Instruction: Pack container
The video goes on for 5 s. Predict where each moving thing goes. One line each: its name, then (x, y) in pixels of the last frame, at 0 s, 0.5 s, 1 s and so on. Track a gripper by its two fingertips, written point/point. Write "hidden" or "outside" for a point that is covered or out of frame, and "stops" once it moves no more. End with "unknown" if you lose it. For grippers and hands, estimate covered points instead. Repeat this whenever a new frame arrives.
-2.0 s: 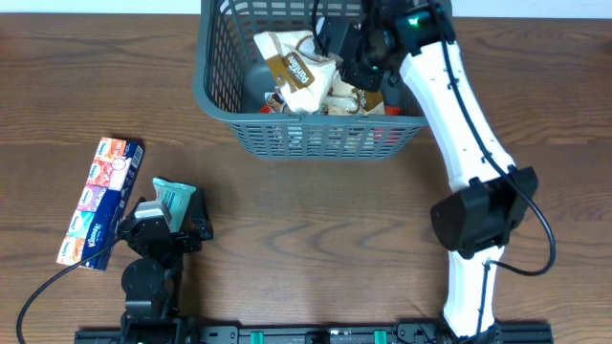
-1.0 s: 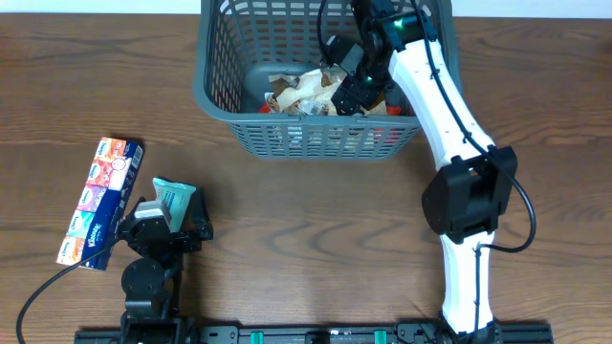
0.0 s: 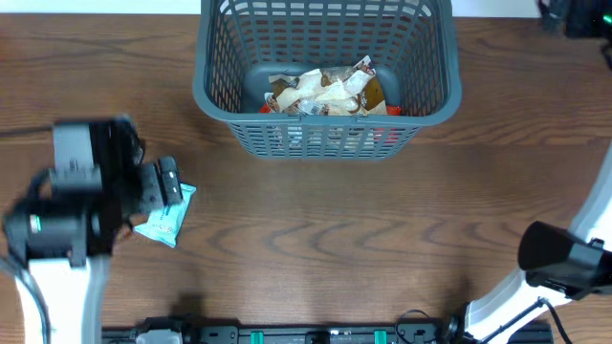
teal wipes packet: (165, 214) (165, 214) (165, 214) (165, 214) (165, 214) (165, 214) (165, 215) (165, 214) (164, 213) (158, 181) (162, 134)
robot's left gripper: (108, 185)/(170, 176) (114, 184)/(170, 184) (117, 198)/(172, 198) (123, 210)/(175, 205) (135, 201)/(182, 205) (147, 194)/(190, 202) (158, 196)/(191, 202) (167, 199)/(184, 202) (170, 200)/(179, 201) (167, 182)/(176, 181) (147, 95)/(158, 94)
robot's right gripper: (553, 2)/outside (567, 33)/outside (564, 38)/outside (563, 40)/outside (548, 55)/(603, 65) (546, 53)/(600, 63) stops

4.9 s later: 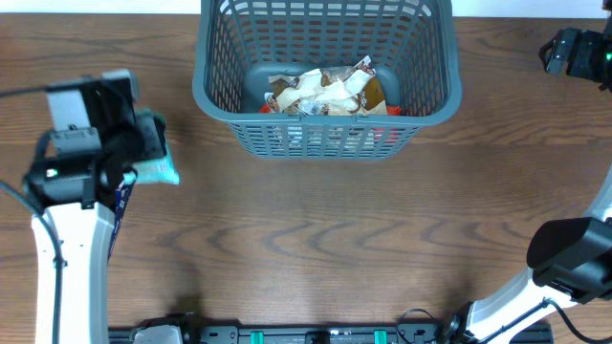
teal wipes packet: (153, 156) (199, 46) hidden hidden hidden (280, 75) stops
robot's left gripper: (146, 119)/(157, 118) (195, 13)/(208, 17) (313, 36)/(317, 47) (318, 58)/(320, 68) (311, 44)/(324, 93) outside/(266, 41) (16, 107)/(89, 113) (43, 166)/(99, 167) (65, 180)/(116, 188) (74, 192)/(122, 199) (85, 198)/(129, 205)
robot's right gripper: (547, 51)/(602, 61) (547, 51)/(602, 61) (546, 54)/(600, 64) (546, 54)/(600, 64) (545, 55)/(599, 65) (543, 54)/(596, 64) (532, 50)/(585, 59) (522, 46)/(575, 52) stops

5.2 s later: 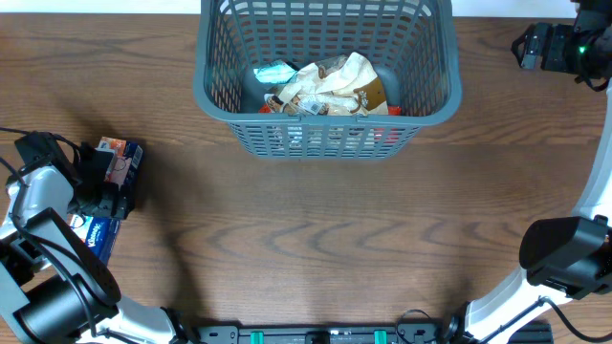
Kleenex tissue multipack: (102, 203) (109, 179) (116, 156) (143, 85) (203, 34) (277, 19) (311, 35) (318, 70) (322, 98) stops
robot's left gripper: (88, 199)/(128, 205) (103, 198)/(123, 199) (118, 183)/(134, 177) (127, 47)/(150, 48) outside/(255, 19) outside (315, 41)/(316, 60) (317, 44)/(318, 84) (312, 8)/(325, 61) outside outside
robot's right gripper: (518, 46)/(571, 51) (518, 46)/(571, 52) (517, 48)/(570, 53) (516, 49)/(569, 55) (516, 50)/(569, 55) (515, 50)/(568, 54) (515, 50)/(568, 54) (515, 50)/(568, 55) (514, 46)/(565, 50) (530, 20)/(587, 22) outside

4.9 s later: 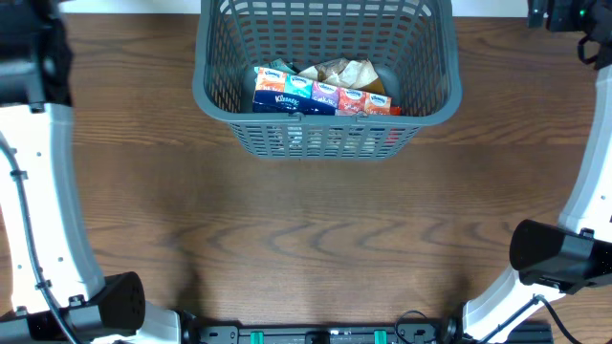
robot's left gripper: outside outside (126, 97)/(182, 92) (139, 131)/(198, 132) (146, 156)/(204, 159) stops
robot's right gripper: outside (538, 8)/(602, 11) (537, 32)/(599, 41) (501, 108)/(554, 127) (486, 138)/(537, 159) (485, 142)/(535, 163) (484, 142)/(534, 163) (486, 133)/(539, 152) (447, 178)/(503, 177) (421, 190)/(475, 179) (421, 193)/(476, 180)

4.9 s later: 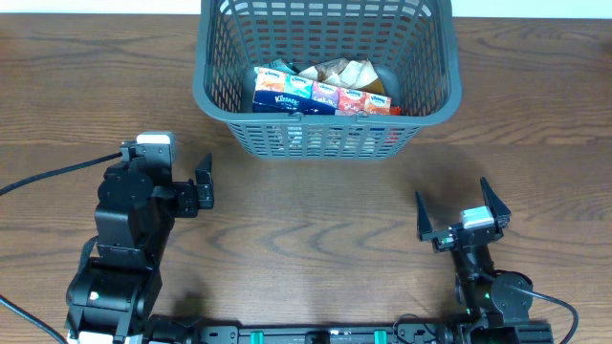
robot's left gripper: (147, 156)/(205, 159) (147, 156)/(205, 159) (147, 156)/(205, 159) (147, 156)/(205, 159) (147, 156)/(205, 159) (147, 156)/(205, 159) (147, 157)/(205, 160) (141, 189)/(199, 192) (137, 184)/(192, 181) (138, 197)/(190, 191) (144, 196)/(196, 192)
robot's right gripper: (421, 193)/(477, 180) (419, 197)/(473, 185) (433, 194)/(487, 192) (445, 191)/(498, 197) (443, 191)/(495, 196) stops

